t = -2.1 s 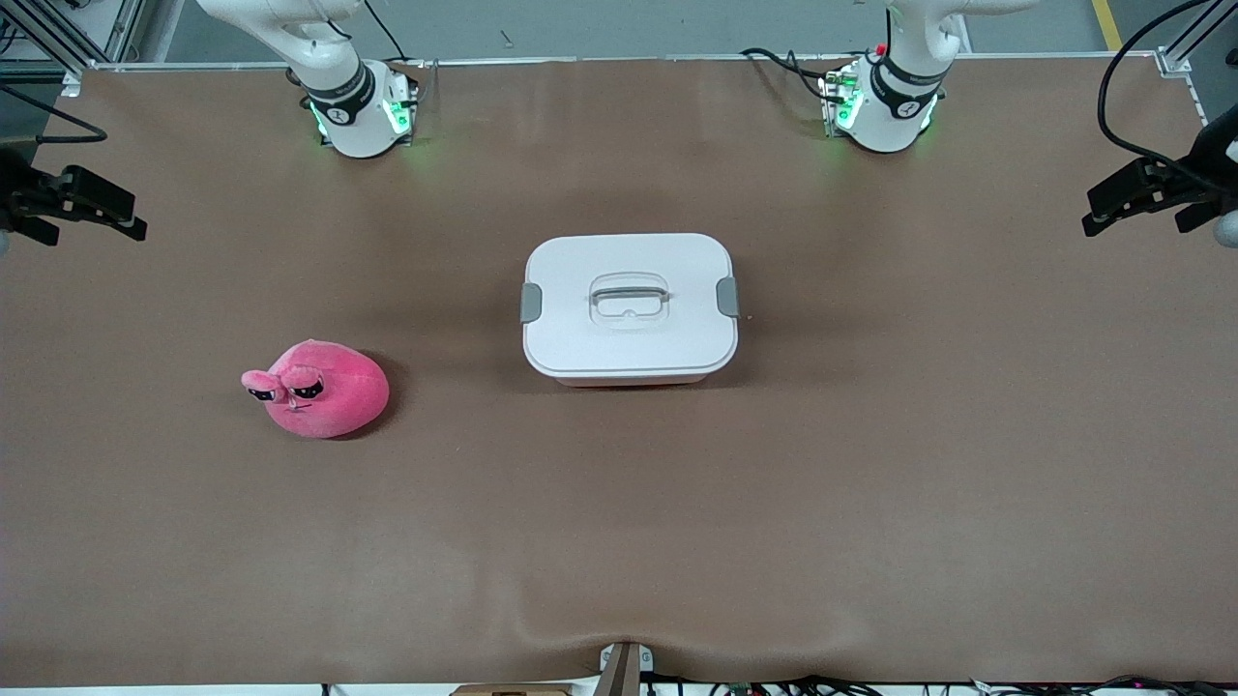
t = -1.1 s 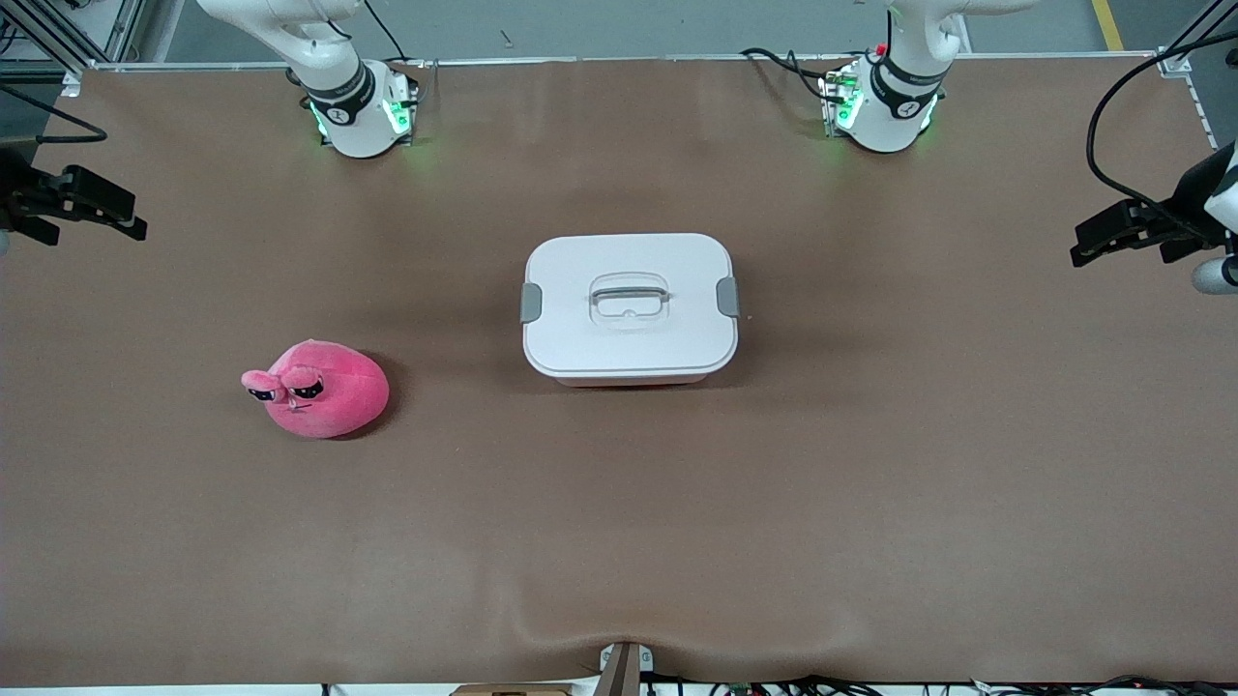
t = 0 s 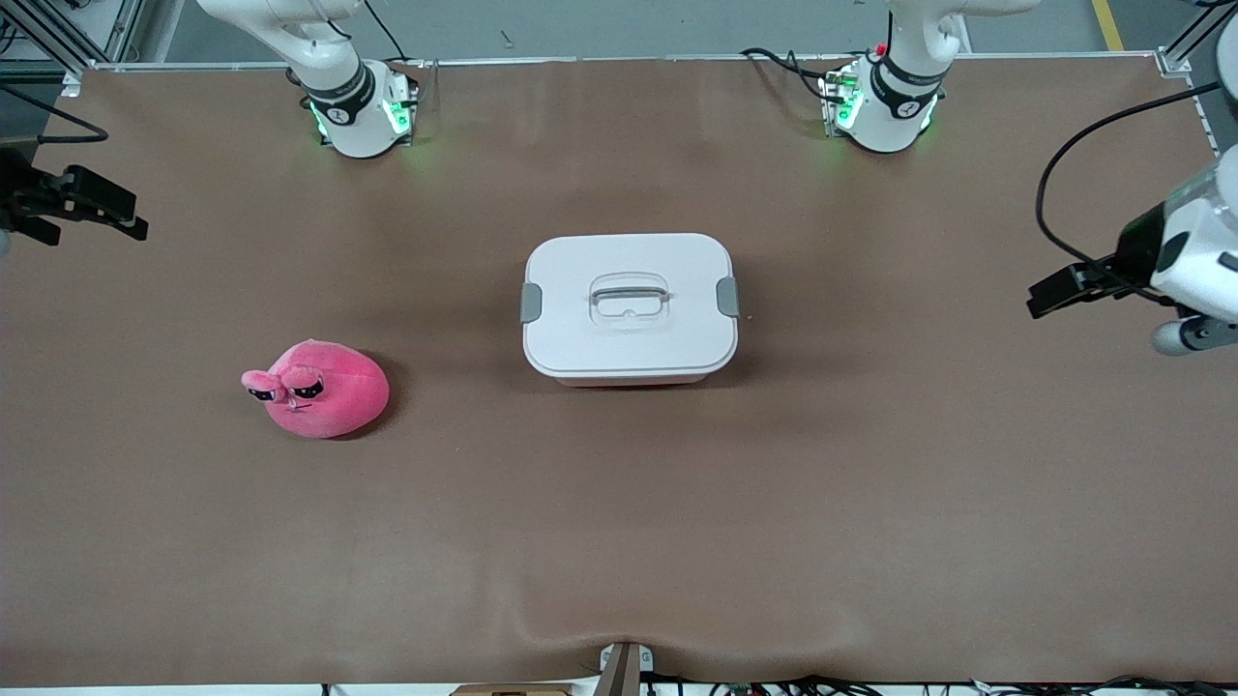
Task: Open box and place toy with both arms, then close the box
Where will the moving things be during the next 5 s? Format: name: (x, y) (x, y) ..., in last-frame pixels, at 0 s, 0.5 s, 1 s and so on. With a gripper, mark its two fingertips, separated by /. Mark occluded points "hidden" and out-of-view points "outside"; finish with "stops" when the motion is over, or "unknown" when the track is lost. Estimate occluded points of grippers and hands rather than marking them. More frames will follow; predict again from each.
robot's left gripper: (1037, 312)/(1111, 294) (968, 326)/(1033, 294) (907, 335)/(960, 292) (833, 338)/(878, 288) (762, 339)/(795, 284) (692, 336)/(712, 278) (651, 333)/(664, 277) (631, 332)/(635, 277) (630, 336)/(632, 282) (629, 330)/(631, 296) (629, 320)/(629, 305)
robot's right gripper: (62, 237)/(143, 232) (62, 237)/(144, 232) (70, 242)/(151, 237) (102, 283)/(181, 275) (182, 329)/(254, 317) (240, 363)/(303, 350) (268, 387)/(325, 371) (275, 382)/(331, 365) (279, 379)/(334, 362) (301, 374)/(325, 366) (311, 378)/(321, 375)

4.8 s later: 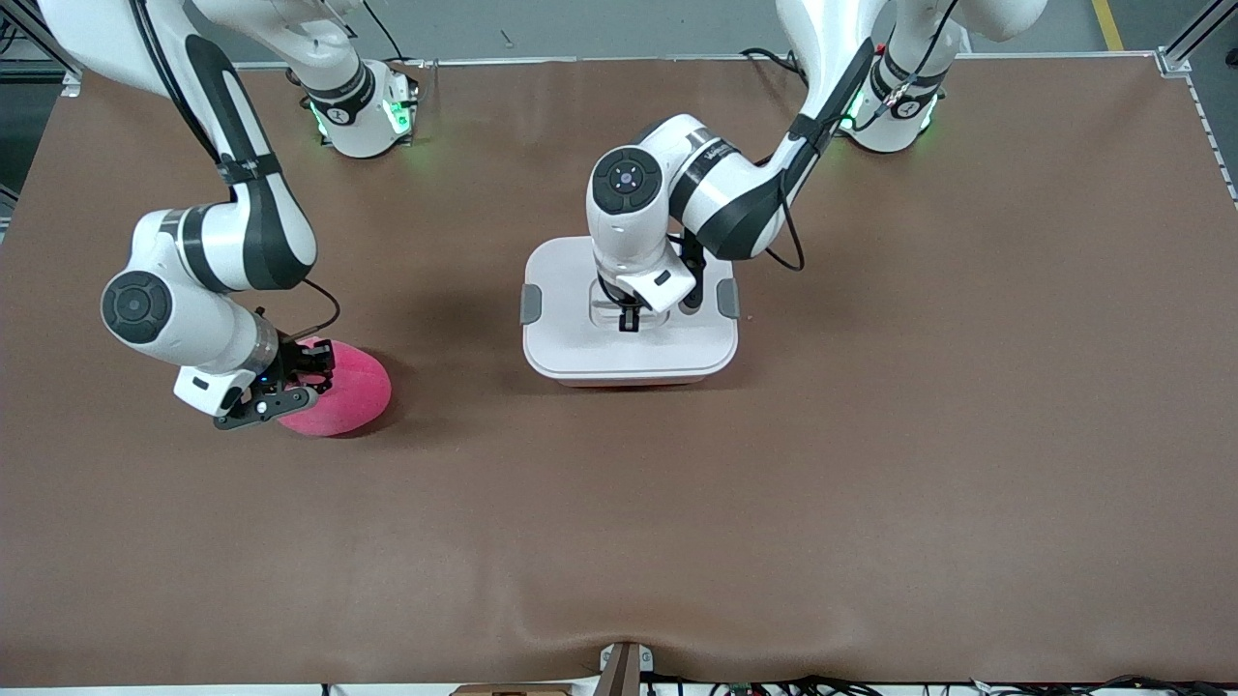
pink plush toy: (325, 389) (329, 413) (320, 434) (321, 443) (311, 451) (305, 457) (335, 428) (384, 366) (445, 313) (505, 277) (527, 289)
white box lid with handle: (629, 305) (629, 305) (629, 305) (629, 305) (629, 304) (629, 296) (638, 287) (684, 300) (774, 319) (859, 330) (924, 349)
robot's left gripper: (629, 321)/(630, 305) (629, 315)/(629, 299) (629, 306)/(630, 293) (631, 310)/(632, 287) (627, 297)/(628, 292) (627, 291)/(627, 287) (635, 276)/(635, 272) (679, 293)/(679, 289) (787, 310)/(787, 305) (874, 322)/(873, 317) (939, 341)/(939, 336)
robot's right gripper: (304, 379)/(326, 372) (307, 388)/(315, 385) (290, 414)/(297, 409) (297, 419)/(304, 412) (281, 423)/(286, 415) (273, 428)/(277, 419) (309, 408)/(310, 400) (374, 327)/(370, 319) (440, 262)/(438, 254) (508, 229)/(506, 223) (535, 248)/(533, 241)

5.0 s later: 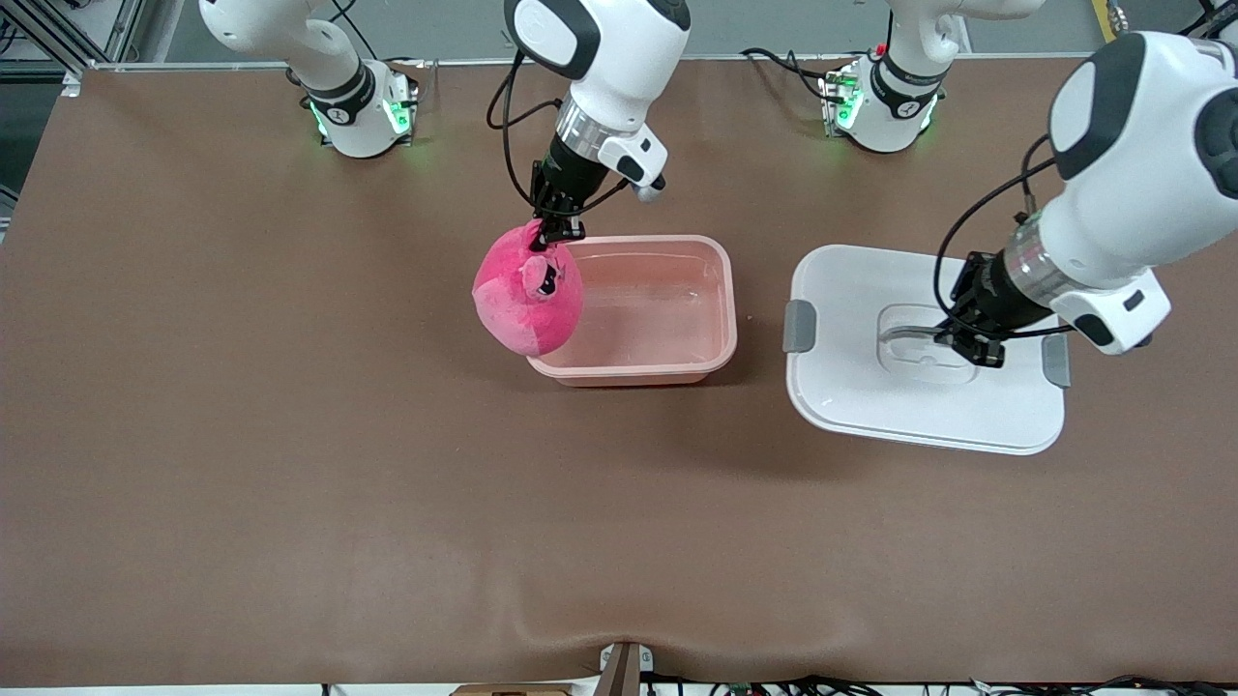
pink plush toy: (528, 290) (593, 308) (631, 318) (638, 319) (638, 319) hidden hidden hidden hidden hidden hidden
white box lid with handle: (927, 350) (935, 351) (927, 349) (885, 340) (811, 328) (754, 321) (704, 315) (660, 310) (638, 306) stops
robot's left gripper: (942, 341)/(942, 336) (958, 345)/(958, 340) (950, 343)/(950, 338) (901, 333)/(901, 327) (820, 318)/(820, 313) (750, 310)/(750, 306) (704, 304)/(704, 300) (661, 300)/(660, 296) (634, 294)/(633, 290) stops
robot's right gripper: (536, 248)/(533, 241) (549, 249)/(534, 212) (510, 261)/(503, 207) (352, 319)/(384, 259) (152, 339)/(219, 287) (38, 324)/(113, 290) (92, 282)/(167, 269) (74, 265)/(151, 265) (63, 259)/(142, 259) (70, 225)/(148, 225) (56, 245)/(136, 246)

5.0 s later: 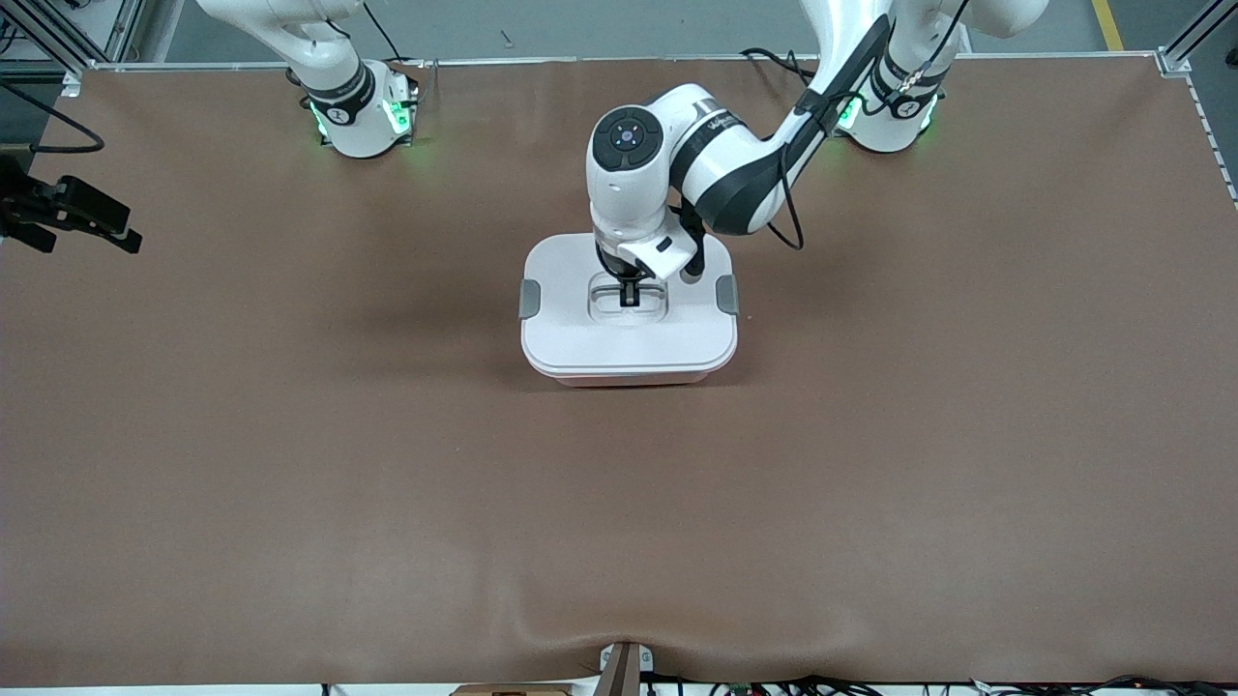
robot's left gripper: (627, 295)/(627, 291) (627, 296)/(627, 292) (628, 299)/(628, 295) (630, 308)/(630, 290) (646, 326)/(649, 272) (716, 361)/(731, 303) (786, 390)/(815, 334) (892, 420)/(934, 370) (1001, 416)/(1056, 376) (1051, 346)/(1125, 318) (1082, 280)/(1158, 261)

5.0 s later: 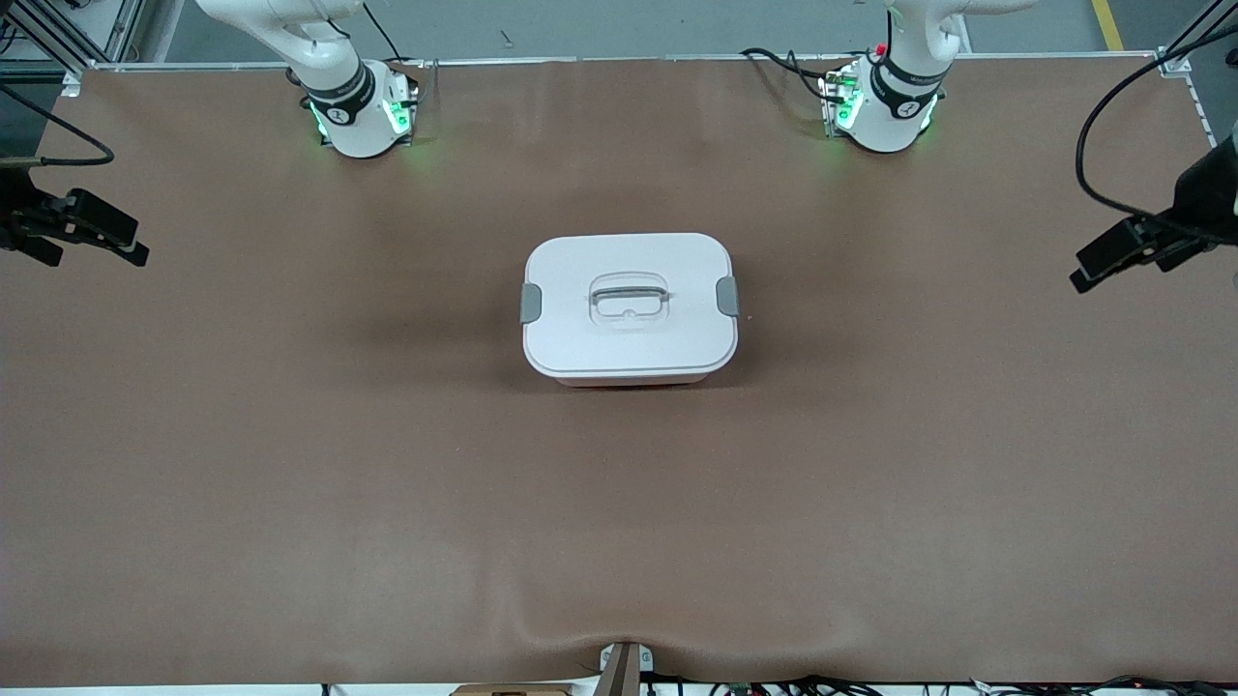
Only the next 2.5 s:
robot's left gripper: (1079, 286)/(1155, 267) (1079, 235)/(1162, 226) (1087, 235)/(1172, 228) stops

